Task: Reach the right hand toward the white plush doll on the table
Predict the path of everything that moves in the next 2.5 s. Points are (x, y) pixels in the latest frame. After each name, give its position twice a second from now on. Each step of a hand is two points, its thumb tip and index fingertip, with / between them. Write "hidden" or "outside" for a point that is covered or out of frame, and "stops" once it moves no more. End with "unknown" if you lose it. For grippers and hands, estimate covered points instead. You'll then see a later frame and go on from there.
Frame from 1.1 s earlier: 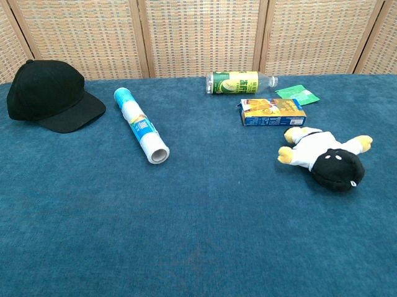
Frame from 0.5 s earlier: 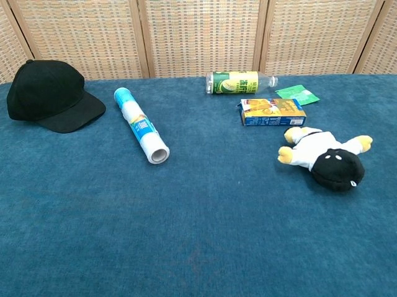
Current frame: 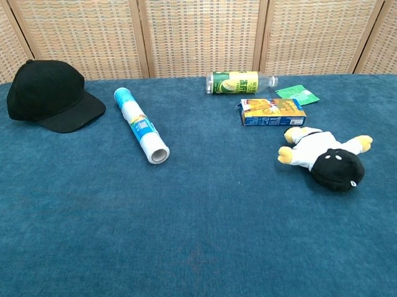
black and white robot hand: outside outside (396, 125)/(380, 99) (370, 140)/(350, 118) (369, 151)/(351, 131) (366, 156)/(349, 136)

